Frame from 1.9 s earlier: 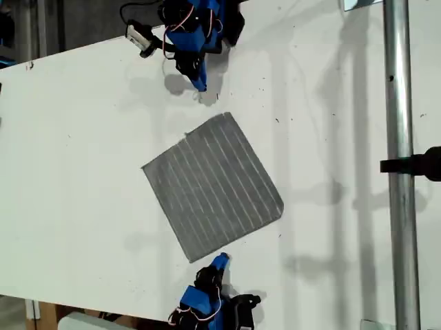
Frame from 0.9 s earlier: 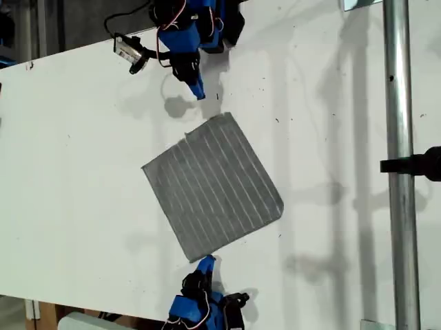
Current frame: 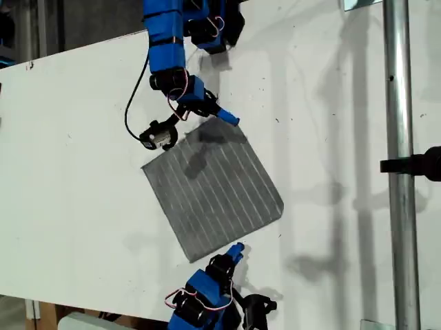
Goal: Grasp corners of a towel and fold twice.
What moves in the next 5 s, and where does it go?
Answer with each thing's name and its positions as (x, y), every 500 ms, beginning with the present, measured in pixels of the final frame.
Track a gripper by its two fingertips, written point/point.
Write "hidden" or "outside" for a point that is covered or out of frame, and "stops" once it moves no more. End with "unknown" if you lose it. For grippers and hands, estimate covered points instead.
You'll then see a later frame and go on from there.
grey striped towel: (212, 187) (212, 187) (211, 187) (210, 187) (210, 187) (210, 186) (210, 184) (214, 182) (225, 179) (204, 182) (191, 183)
robot's left gripper: (241, 247)/(240, 252) (241, 246)/(240, 252) (242, 245)/(240, 251) (240, 226)/(238, 234) (252, 204)/(241, 216) (271, 199)/(260, 213) (267, 197)/(267, 197) (276, 210)/(276, 210) (269, 220)/(269, 220) (193, 224)/(193, 224) (200, 228)/(200, 229)
robot's right gripper: (207, 107)/(228, 121) (211, 119)/(232, 131) (212, 120)/(222, 125) (212, 123)/(213, 124) (213, 124)/(213, 124) (213, 124)/(213, 124) (216, 123)/(216, 124) (228, 114)/(228, 115) (228, 119)/(228, 119) (166, 137)/(166, 137) (177, 133)/(177, 133)

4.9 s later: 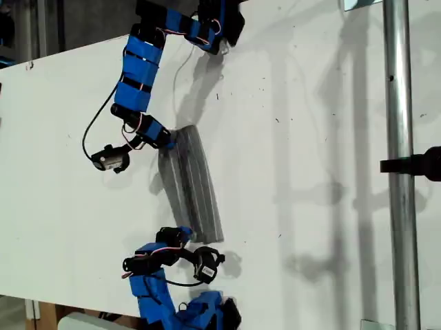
grey striped towel: (189, 184) (194, 181) (195, 179) (195, 179) (195, 179) (195, 179) (195, 181) (196, 184) (201, 153) (204, 147) (202, 160)
robot's left gripper: (191, 231)/(191, 231) (210, 228)/(210, 229) (210, 240)/(204, 260) (208, 259)/(208, 263) (217, 256)/(217, 256) (220, 257)/(220, 257) (220, 257)/(220, 257) (222, 257)/(222, 257) stops
robot's right gripper: (166, 137)/(166, 137) (186, 131)/(186, 131) (182, 115)/(195, 131) (179, 81)/(179, 92) (184, 87)/(181, 109) (180, 102)/(183, 127) (182, 119)/(185, 140) (187, 139)/(188, 145) (186, 86)/(186, 87) (196, 134)/(196, 134) (187, 165)/(190, 182)

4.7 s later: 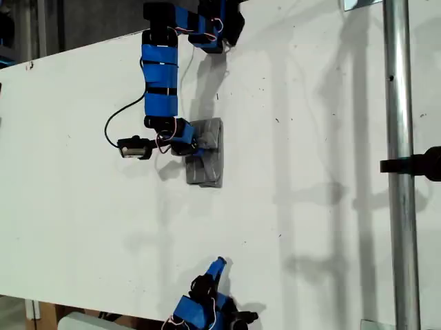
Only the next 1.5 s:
grey striped towel: (204, 153) (201, 164) stops
robot's right gripper: (197, 145)/(197, 146) (178, 167)/(180, 176) (194, 93)/(194, 93) (211, 83)/(209, 88)

